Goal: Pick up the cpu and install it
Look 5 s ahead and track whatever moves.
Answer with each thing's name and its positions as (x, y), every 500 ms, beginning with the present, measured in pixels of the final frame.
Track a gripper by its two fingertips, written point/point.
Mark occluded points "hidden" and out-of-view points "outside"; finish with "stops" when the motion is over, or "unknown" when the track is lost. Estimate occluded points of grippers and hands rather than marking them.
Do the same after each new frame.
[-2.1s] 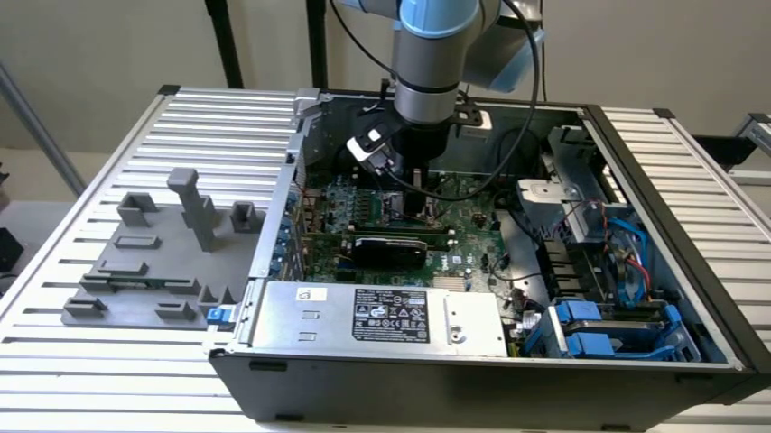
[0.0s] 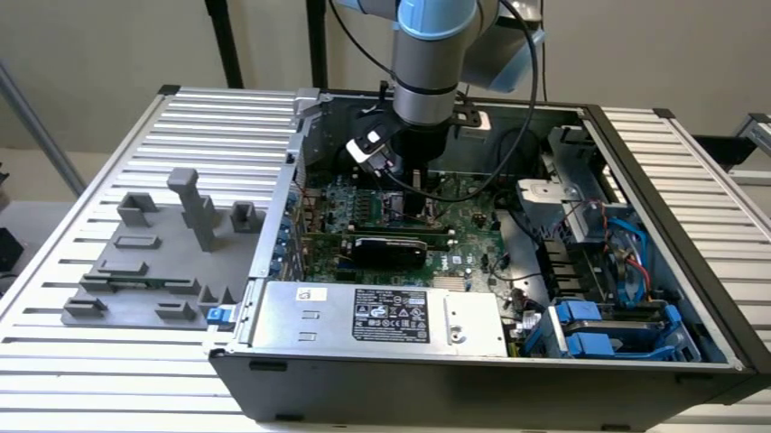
gripper: (409, 220)/(409, 200) (409, 220)/(409, 200) (409, 220)/(409, 200) (409, 220)/(409, 199) (409, 221)/(409, 197) (409, 221)/(409, 197) (409, 218)/(409, 195) (410, 214)/(409, 191) (410, 209)/(410, 194) (410, 205)/(410, 199) (410, 202)/(410, 202)

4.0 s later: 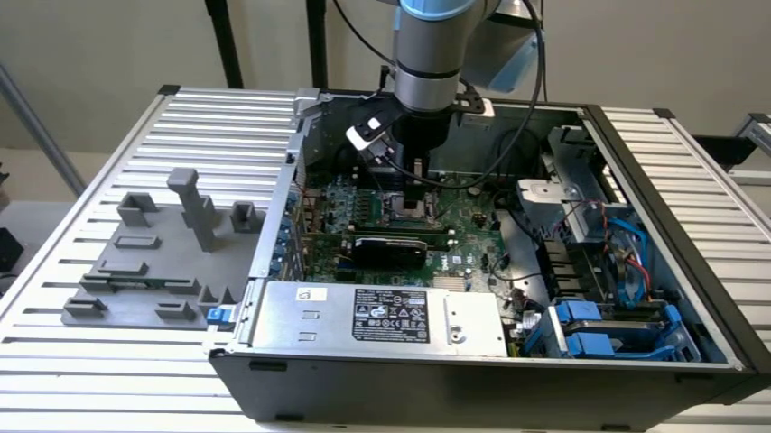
gripper: (410, 209)/(410, 194) (410, 205)/(410, 199) (410, 202)/(410, 202) (410, 202)/(410, 202) (410, 202)/(410, 202) (410, 202)/(410, 202) (414, 199)/(414, 199) (421, 191)/(421, 191) (435, 183)/(435, 183) (451, 179)/(451, 178) (466, 179)/(466, 178)

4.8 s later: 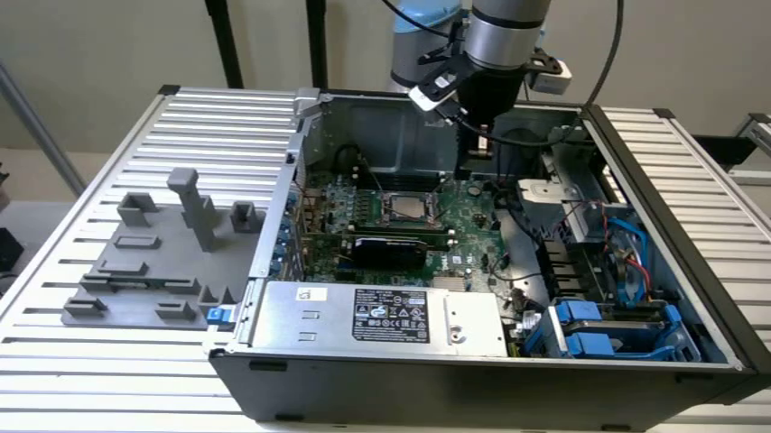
metal CPU socket cover: (436, 197) (436, 197) (436, 197) (436, 197) (436, 197) (435, 197) (431, 197) (425, 196) (415, 204) (408, 208) (408, 208)
gripper: (460, 178)/(460, 178) (473, 179)/(473, 179) (474, 183)/(474, 183) (473, 188)/(473, 187) (471, 191)/(471, 191) (463, 191)/(463, 191) (452, 190)/(452, 190) (440, 190)/(440, 189) (427, 189)/(427, 189) (414, 189)/(414, 189) (404, 190)/(404, 189)

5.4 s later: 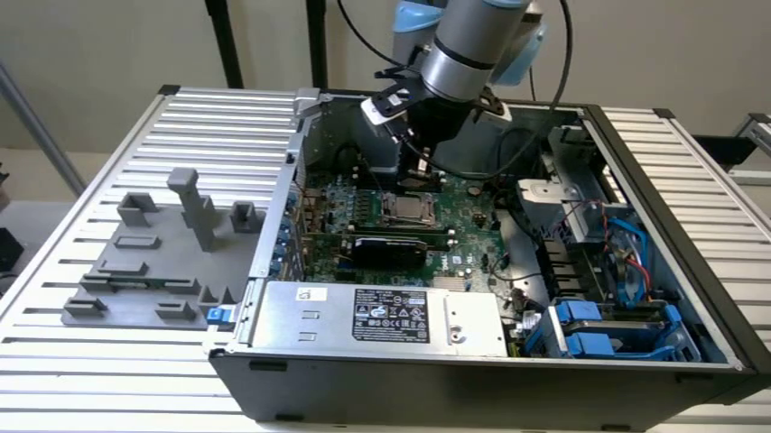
gripper: (398, 193)/(398, 193) (391, 197)/(391, 197) (386, 201)/(386, 201) (386, 204)/(386, 204) (385, 207)/(385, 207) (385, 209)/(385, 209) (384, 207)/(384, 207) (378, 204)/(379, 204) (369, 203)/(369, 203) stops

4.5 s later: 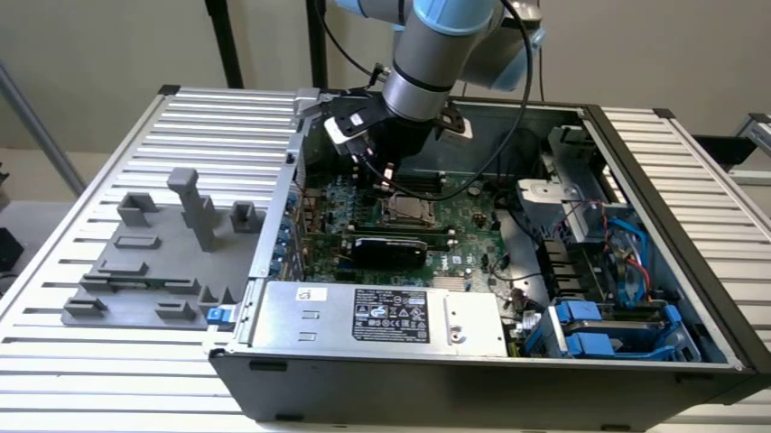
gripper: (369, 203)/(369, 203) (369, 203)/(369, 203) (369, 203)/(369, 203) (366, 201)/(366, 201) (365, 197)/(365, 197) (365, 194)/(365, 194) (366, 192)/(366, 192) stops

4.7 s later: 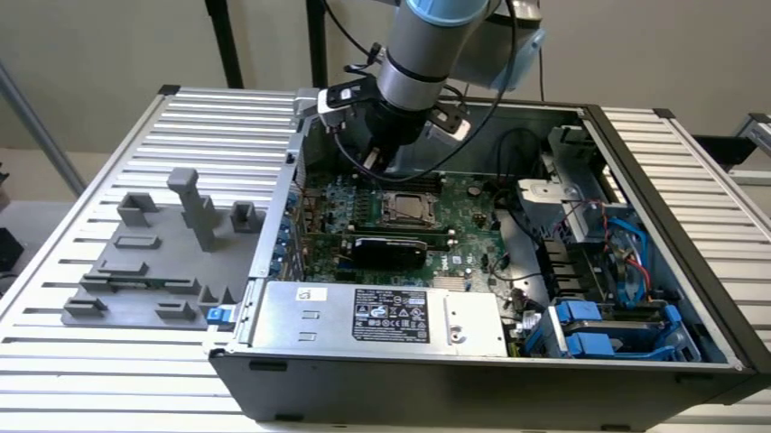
gripper: (369, 187)/(369, 187) (369, 188)/(369, 188) (367, 191)/(367, 190) (362, 190)/(362, 190) (358, 187)/(358, 187) (355, 181)/(356, 181) (354, 175)/(354, 175) (353, 173)/(354, 173) stops

